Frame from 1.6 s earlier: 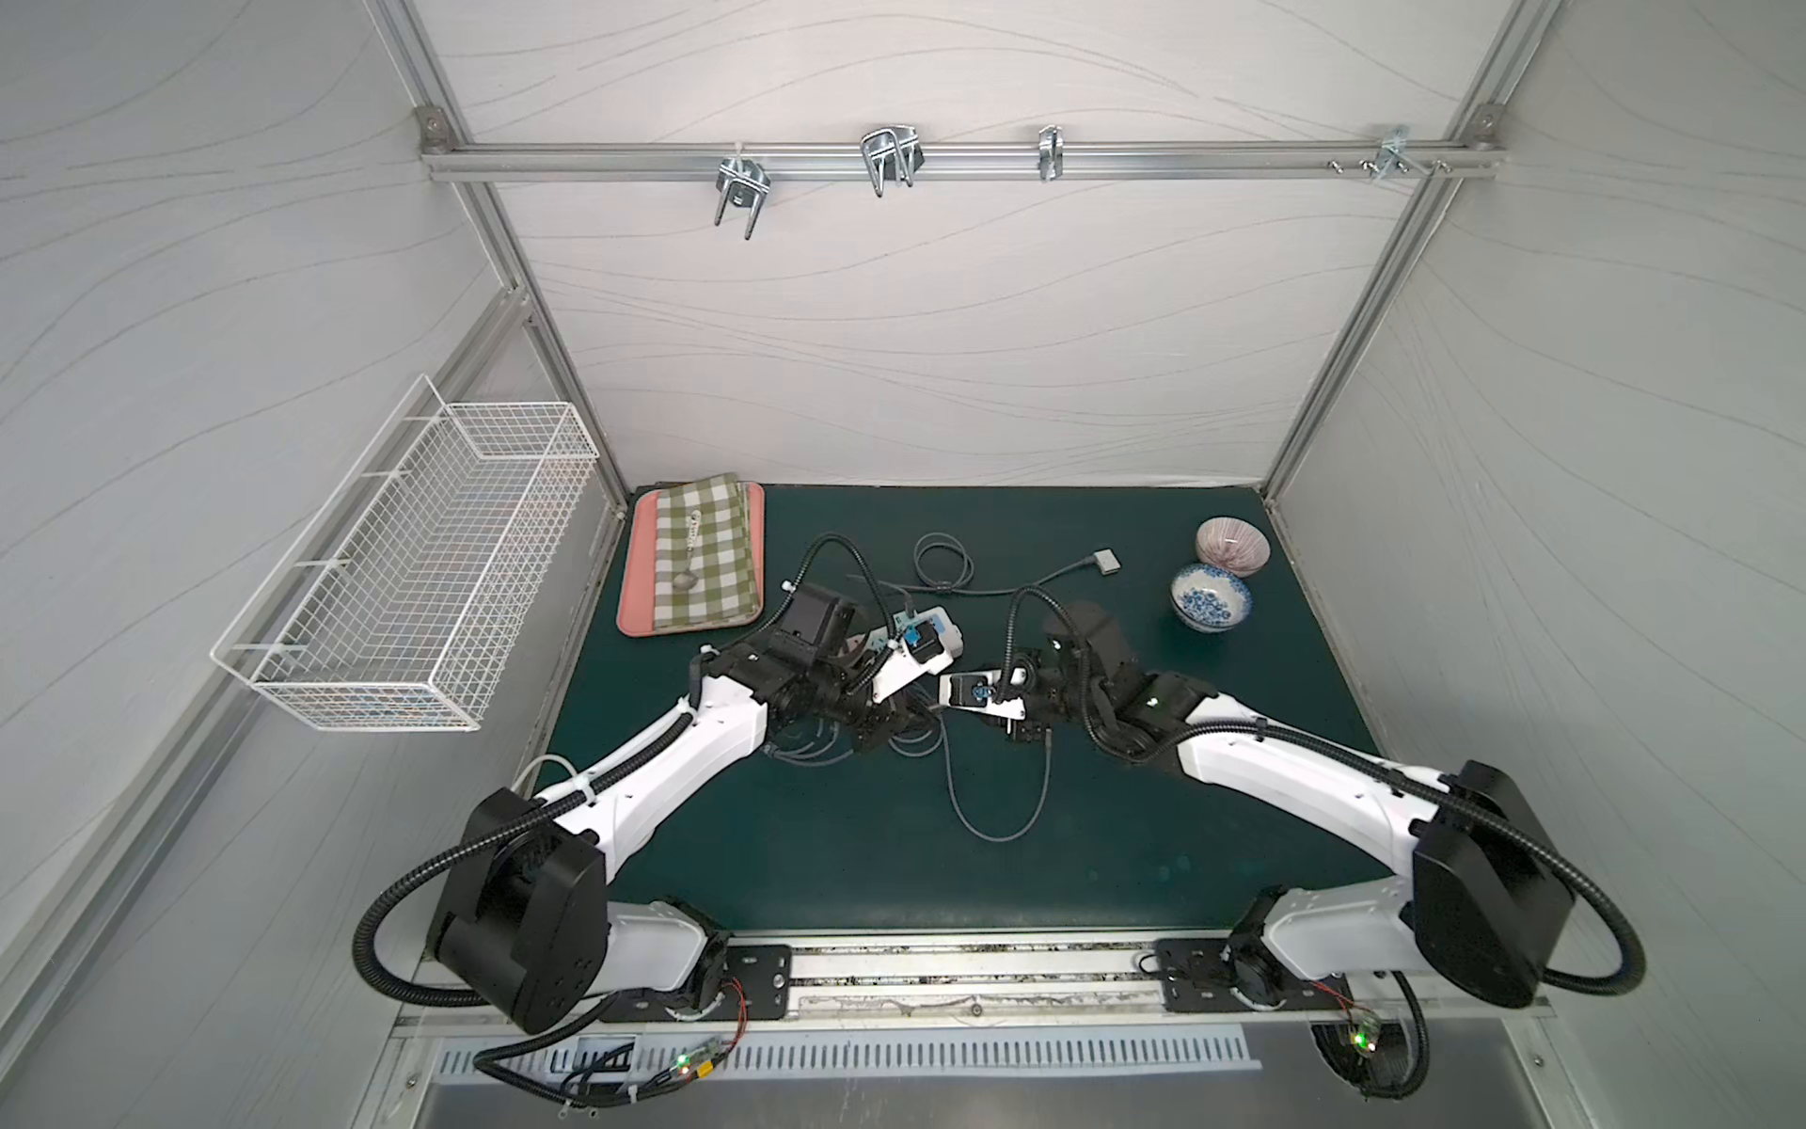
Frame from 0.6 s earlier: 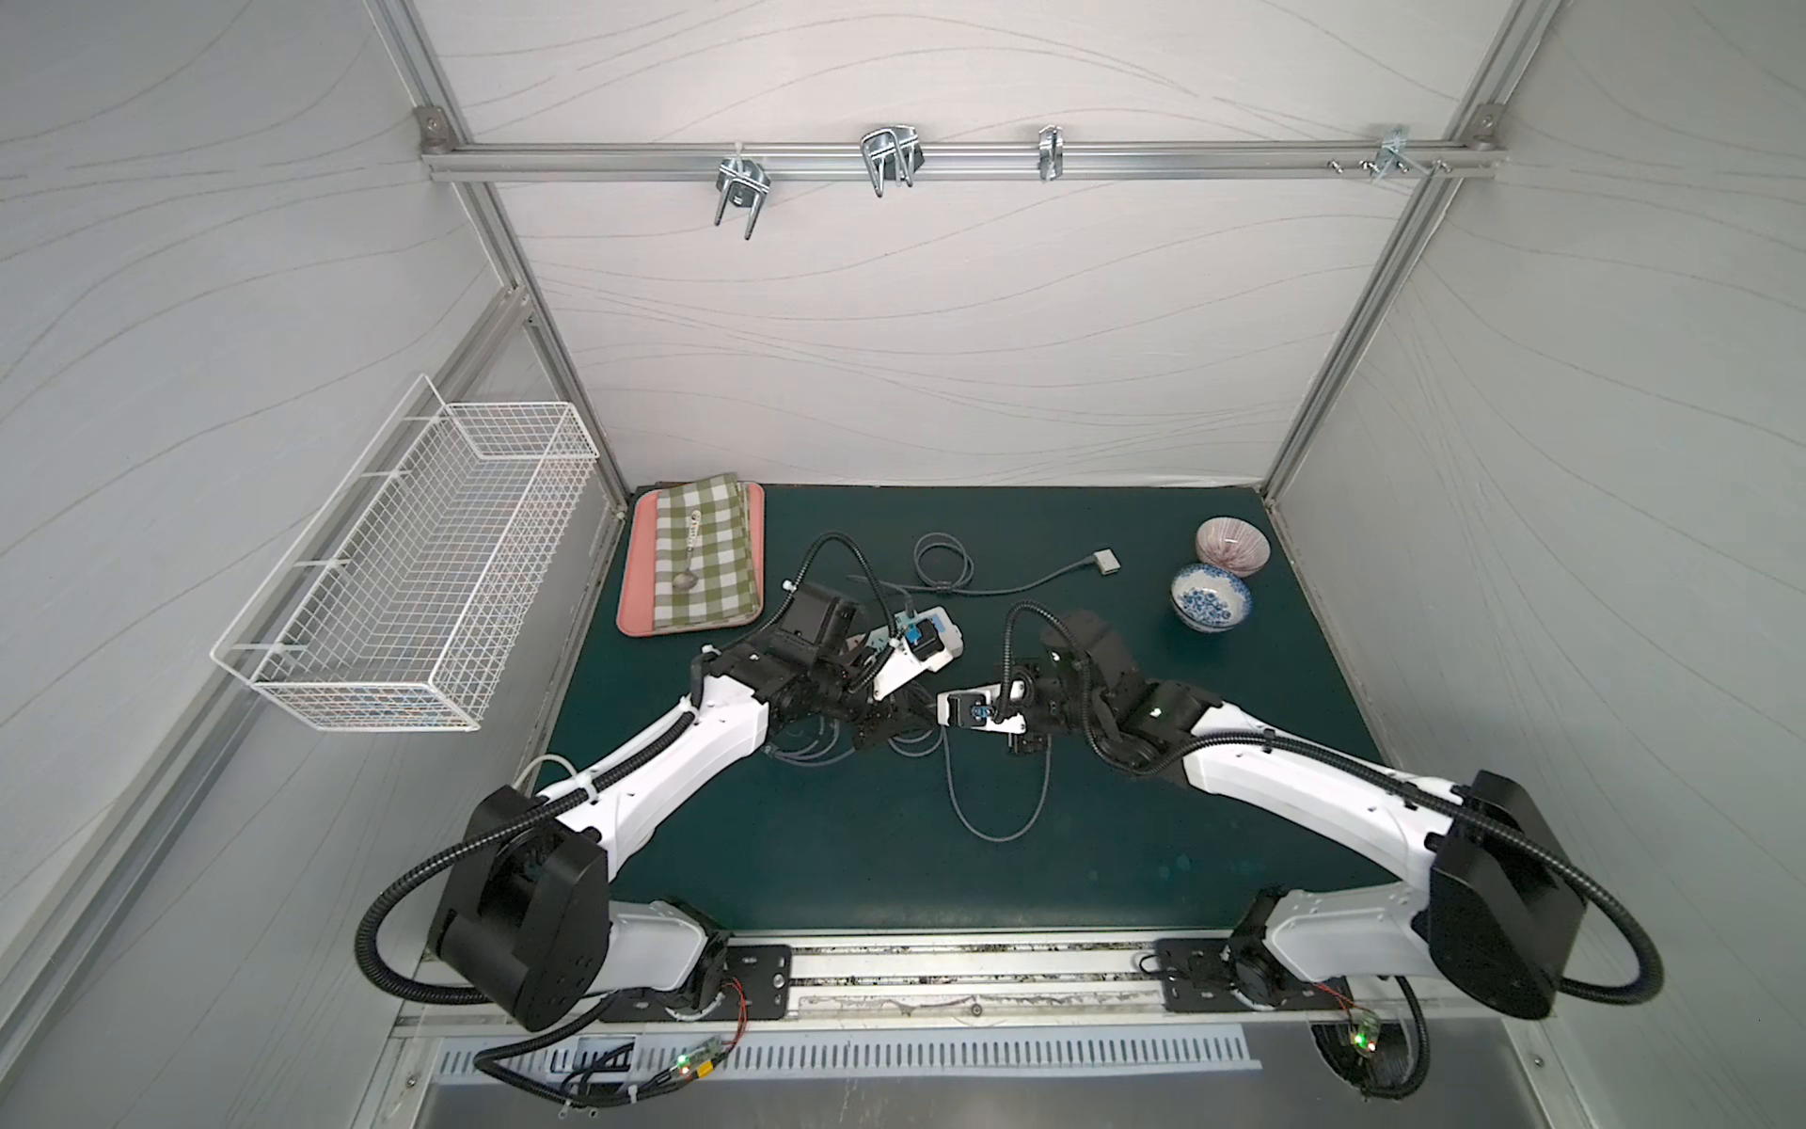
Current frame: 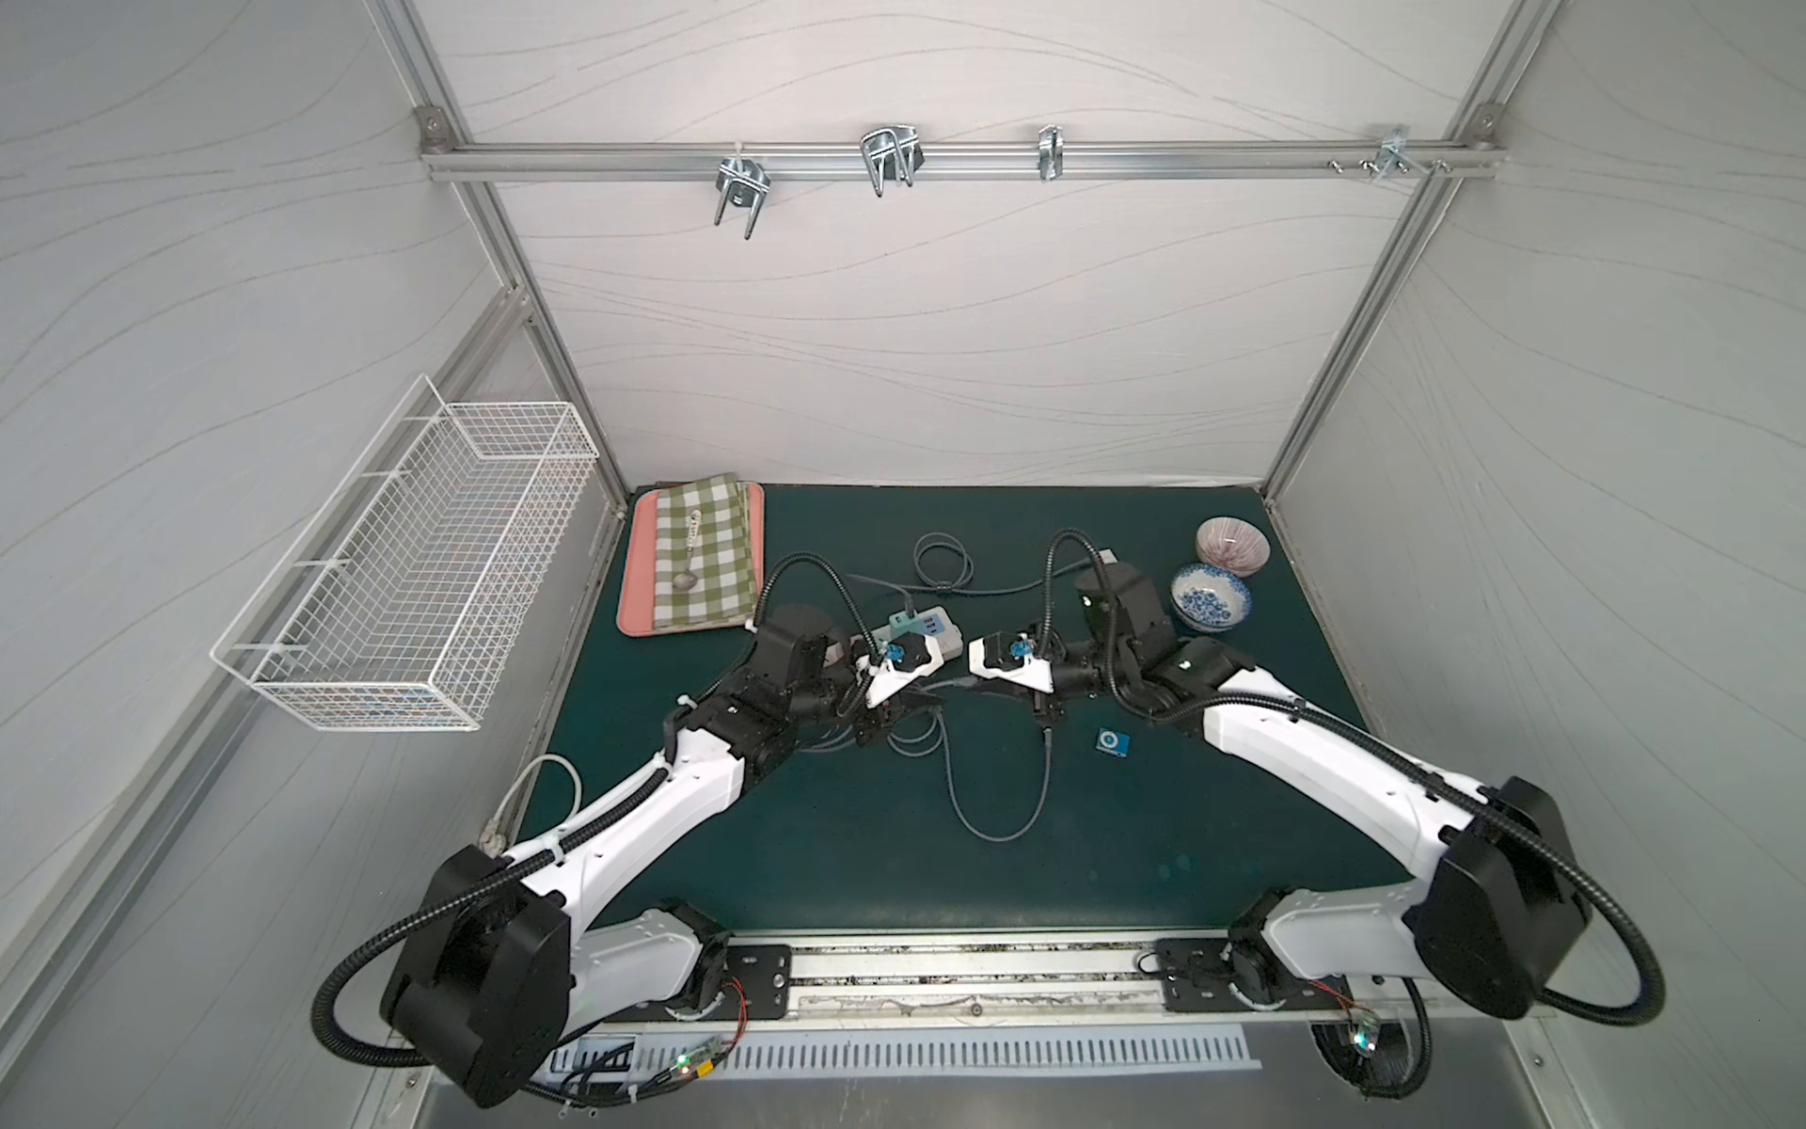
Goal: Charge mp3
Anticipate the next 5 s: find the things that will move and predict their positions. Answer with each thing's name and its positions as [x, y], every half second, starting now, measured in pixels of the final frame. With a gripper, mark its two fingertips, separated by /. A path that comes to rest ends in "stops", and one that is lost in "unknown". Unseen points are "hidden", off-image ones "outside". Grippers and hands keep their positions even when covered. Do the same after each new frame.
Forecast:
left gripper: [934, 694]/[931, 703] [934, 697]/[931, 706] [934, 700]/[931, 708] [934, 700]/[931, 708] [934, 700]/[931, 708] [930, 677]/[929, 685] [925, 649]/[925, 657] stops
right gripper: [957, 680]/[959, 697] [948, 685]/[950, 699] [939, 689]/[942, 700] [938, 691]/[941, 700] [937, 690]/[942, 704] [1000, 690]/[1011, 713] [1078, 698]/[1093, 729] [1094, 740]/[1097, 770] [1084, 724]/[1093, 747] [1068, 696]/[1084, 721] [1078, 709]/[1090, 731]

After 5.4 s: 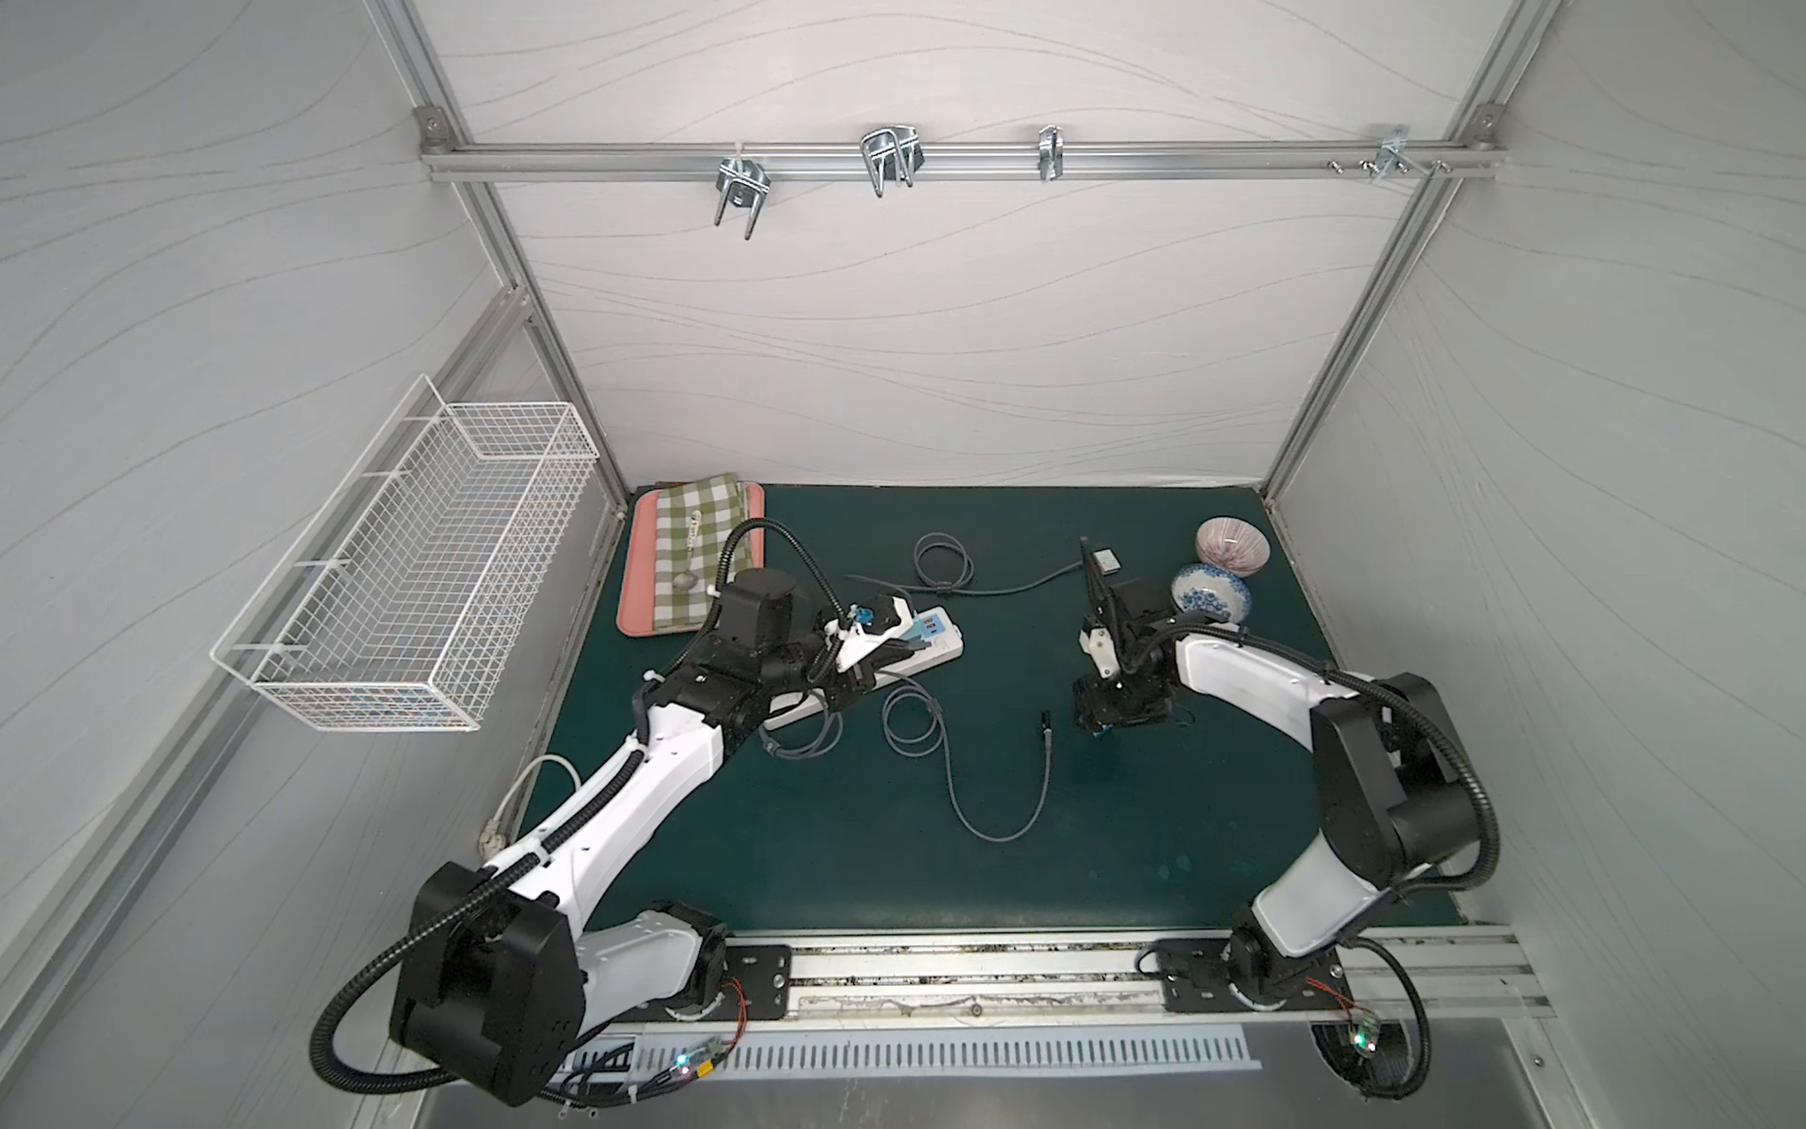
small blue mp3 player: [1092, 725] [1092, 725] hidden hidden [1010, 660] [1007, 659] [1001, 656] [995, 653] [995, 656] [1002, 660] [1010, 663]
left gripper: [911, 646]/[911, 655] [909, 646]/[909, 655] [909, 647]/[909, 656] [909, 657]/[908, 665] [909, 682]/[904, 690] [914, 694]/[908, 702] [923, 698]/[918, 706] [932, 702]/[927, 710] [940, 708]/[934, 717] [937, 710]/[931, 719] [925, 711]/[919, 719]
right gripper: [1075, 711]/[1092, 734] [1078, 717]/[1096, 734] [1077, 717]/[1101, 737] [1066, 710]/[1091, 730] [1022, 677]/[1041, 696] [1001, 662]/[1018, 682] [995, 660]/[1012, 681] [989, 658]/[1006, 680] [988, 660]/[1006, 682] [995, 662]/[1013, 683] [1003, 668]/[1020, 687]

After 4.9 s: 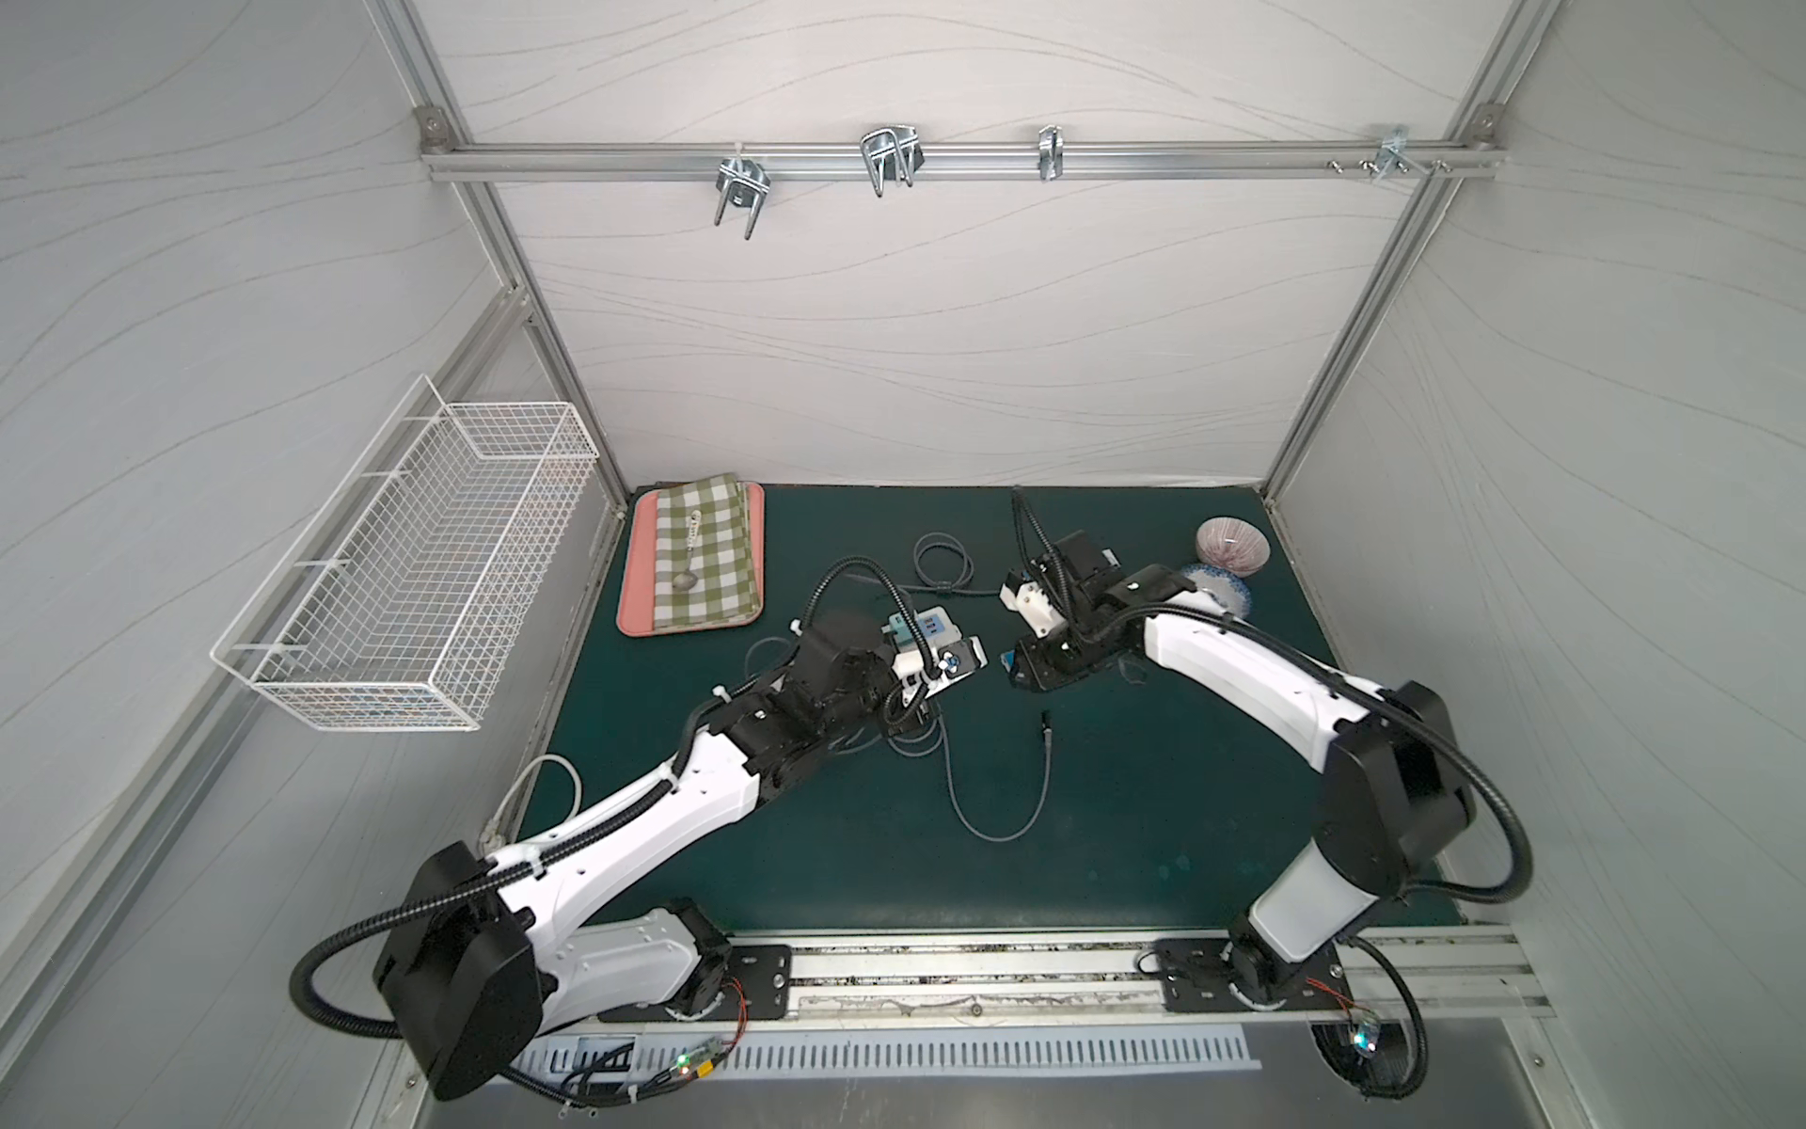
small blue mp3 player: [1010, 663] hidden [1007, 703] stops
left gripper: [928, 708]/[923, 717] [912, 721]/[905, 729] [906, 722]/[897, 730] [920, 698]/[912, 707] [932, 680]/[926, 689] [934, 680]/[928, 689] [934, 680]/[928, 689] [944, 662]/[940, 671] [953, 637]/[952, 645] stops
right gripper: [1005, 663]/[1021, 683] [997, 687]/[1013, 705] [1000, 650]/[1012, 668] [988, 620]/[996, 640] [963, 631]/[971, 650] [953, 636]/[962, 652] [950, 639]/[958, 652] [950, 637]/[957, 648] [949, 624]/[954, 633] [948, 612]/[954, 623] [948, 605]/[955, 621]

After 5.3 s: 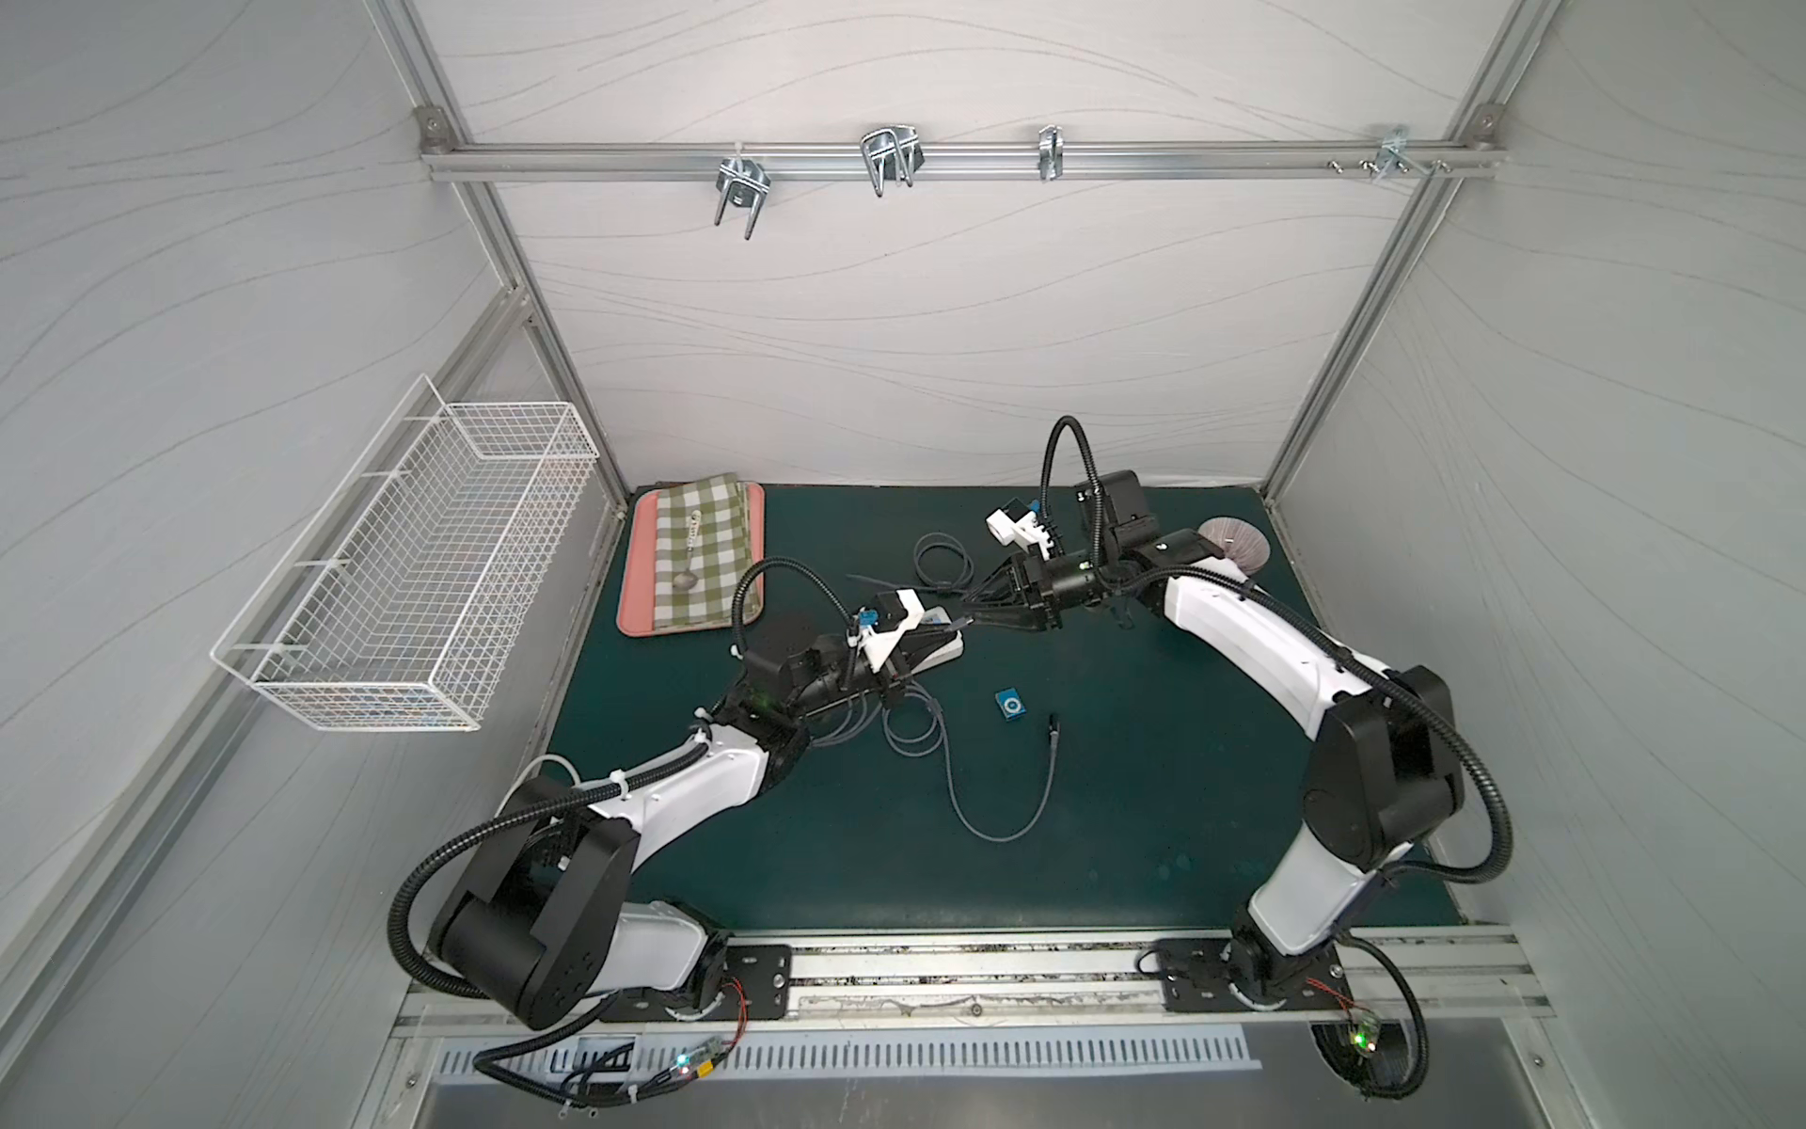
small blue mp3 player: [1007, 703] [1007, 703] hidden hidden hidden hidden hidden [998, 632] [986, 628] stops
left gripper: [957, 629]/[957, 638] [957, 634]/[957, 643] [940, 645]/[940, 653] [928, 655]/[928, 663] [927, 655]/[927, 663] [926, 655]/[926, 663] [923, 650]/[923, 659] [928, 649]/[927, 658] [945, 654]/[943, 663] stops
right gripper: [948, 601]/[957, 621] [958, 592]/[966, 616] [977, 653]/[991, 674] [999, 703]/[1019, 723] [1001, 706]/[1020, 728] [1001, 708]/[1020, 731] [998, 681]/[1019, 705] [994, 635]/[1016, 659] [985, 631]/[1008, 654] stops

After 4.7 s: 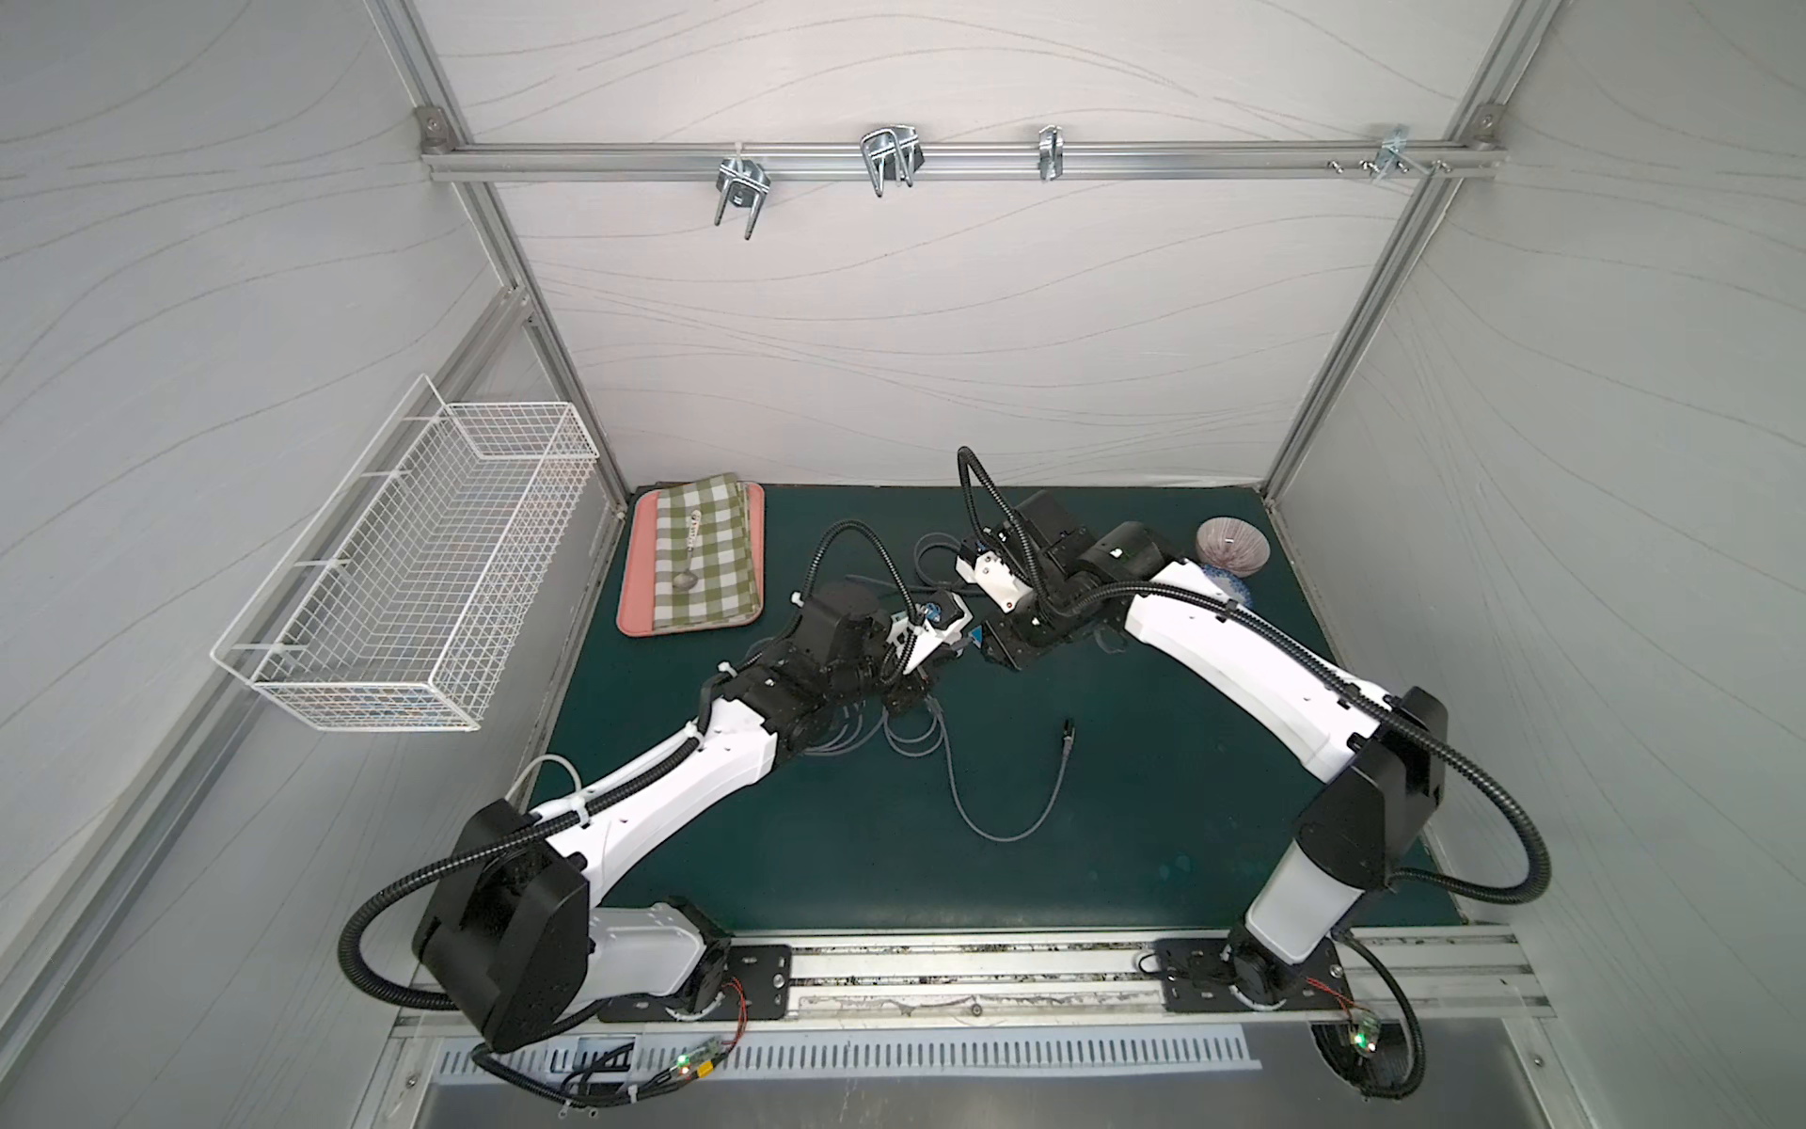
left gripper: [954, 649]/[951, 658] [954, 649]/[951, 658] [957, 649]/[954, 658] [957, 649]/[954, 658] [957, 649]/[954, 658] [957, 649]/[954, 658] [959, 646]/[957, 655] [963, 644]/[960, 653] [960, 639]/[955, 652] [952, 626]/[943, 647] [937, 607]/[924, 636]
right gripper: [976, 638]/[1002, 663] [974, 638]/[999, 663] [982, 635]/[1007, 660] [979, 638]/[1005, 663] [976, 641]/[1005, 669] [974, 641]/[1002, 672] [974, 641]/[1002, 672] [979, 639]/[1005, 664] [990, 648]/[1013, 672] [1007, 660]/[1027, 681] [1016, 679]/[1034, 700]

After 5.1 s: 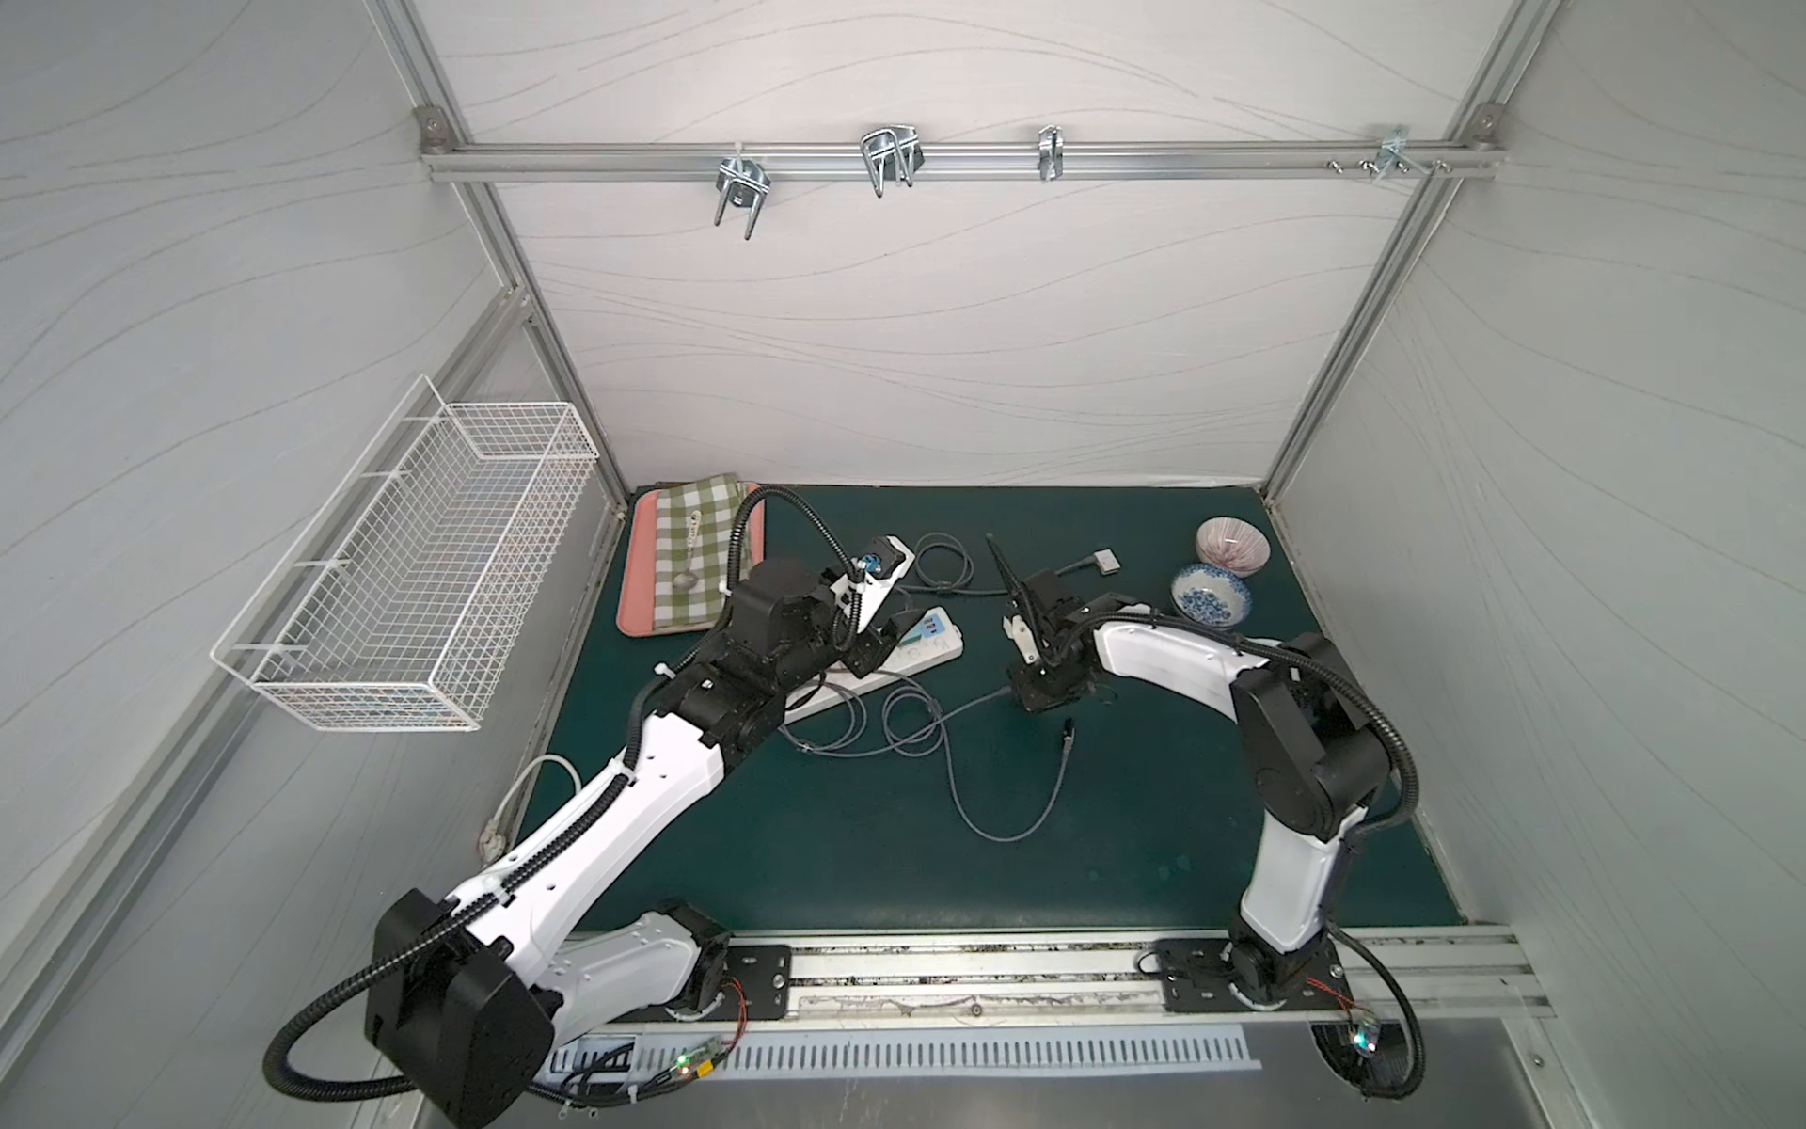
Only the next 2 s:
left gripper: [928, 598]/[914, 629] [883, 618]/[872, 649] [753, 604]/[756, 641] [749, 646]/[754, 683] [765, 655]/[768, 692]
right gripper: [1010, 689]/[1030, 711] [993, 706]/[1016, 728] [1081, 593]/[1086, 629] [1147, 638]/[1146, 674] [1137, 644]/[1137, 677]

